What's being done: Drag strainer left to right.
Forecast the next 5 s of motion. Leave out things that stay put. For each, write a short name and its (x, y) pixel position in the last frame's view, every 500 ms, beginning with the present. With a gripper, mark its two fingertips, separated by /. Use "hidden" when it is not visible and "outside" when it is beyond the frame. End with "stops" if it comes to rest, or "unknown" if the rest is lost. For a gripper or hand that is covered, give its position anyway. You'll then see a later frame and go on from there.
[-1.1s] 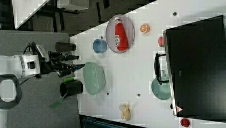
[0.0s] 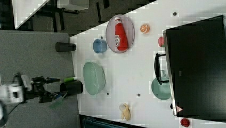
green oval strainer: (94, 78) (94, 78) (94, 79) (95, 79) (97, 77) (99, 75) (104, 74) (112, 73) (119, 72) (128, 73) (135, 73)
black robot gripper: (60, 80)/(66, 93) (72, 79)/(77, 92) (85, 78)/(88, 91) (97, 76)/(98, 90) (99, 73)/(101, 87) (101, 70)/(103, 84) (107, 68)/(110, 83) (117, 66)/(119, 82) (127, 65)/(128, 82) (135, 64)/(137, 81) (143, 63)/(144, 81)

